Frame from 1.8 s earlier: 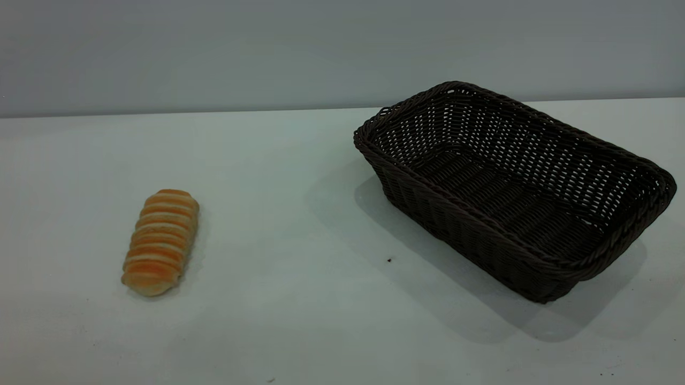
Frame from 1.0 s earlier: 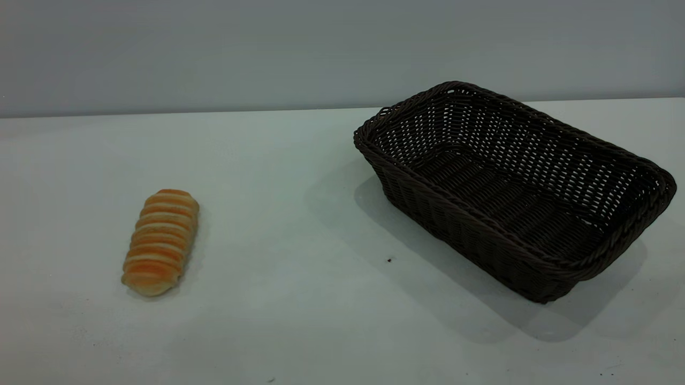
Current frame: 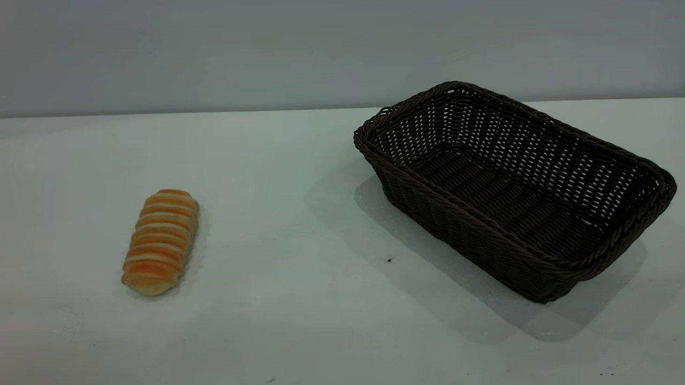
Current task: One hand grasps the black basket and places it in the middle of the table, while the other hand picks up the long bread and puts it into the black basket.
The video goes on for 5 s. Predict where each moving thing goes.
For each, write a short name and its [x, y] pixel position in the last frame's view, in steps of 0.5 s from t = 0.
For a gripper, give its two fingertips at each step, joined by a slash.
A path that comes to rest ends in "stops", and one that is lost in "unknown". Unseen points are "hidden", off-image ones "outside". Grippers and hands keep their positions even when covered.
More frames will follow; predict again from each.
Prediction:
black wicker basket: [514, 191] [514, 191] [514, 191] [514, 191] [510, 193] [496, 202] [418, 183] [375, 200] [365, 197] stops
robot's left gripper: outside outside outside outside outside outside outside outside outside outside [27, 130]/[75, 128]
robot's right gripper: outside outside [682, 194]/outside [607, 205]/[666, 229] [600, 239]/[651, 265] [607, 252]/[615, 256] [534, 183]/[541, 185] [469, 197]/[476, 198] [465, 193]/[472, 194] [463, 184]/[496, 188] outside

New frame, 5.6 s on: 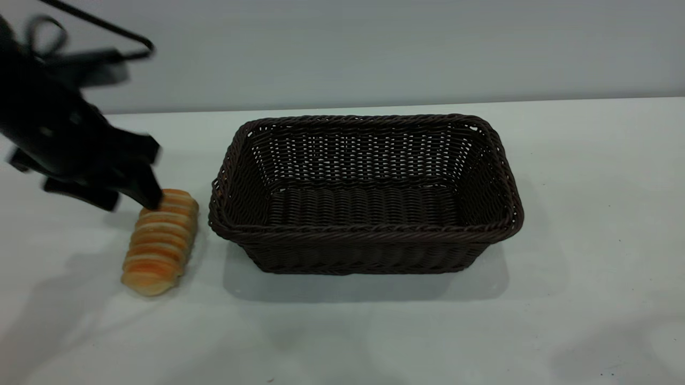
long striped bread: [161, 242] [159, 241] [156, 202] [201, 117] [299, 177] [331, 198] stops
robot's left gripper: [116, 201]/[157, 201] [143, 247]/[179, 249] [149, 209]/[156, 209] [238, 86]/[244, 89] [320, 194]/[327, 198] [306, 102]/[352, 122] outside outside outside outside outside

